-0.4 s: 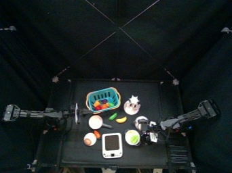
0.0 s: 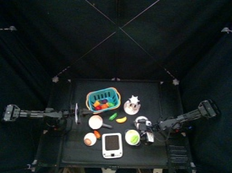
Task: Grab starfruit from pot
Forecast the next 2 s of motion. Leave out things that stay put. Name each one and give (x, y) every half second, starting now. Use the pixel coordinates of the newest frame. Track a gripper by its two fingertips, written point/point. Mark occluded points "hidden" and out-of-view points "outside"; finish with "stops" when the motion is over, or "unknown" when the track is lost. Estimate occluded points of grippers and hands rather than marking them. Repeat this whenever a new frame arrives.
robot's right gripper: (139, 138)/(138, 130) (134, 139)/(133, 131) (134, 141)/(133, 133) (135, 143)/(134, 134) (134, 143)/(133, 135)

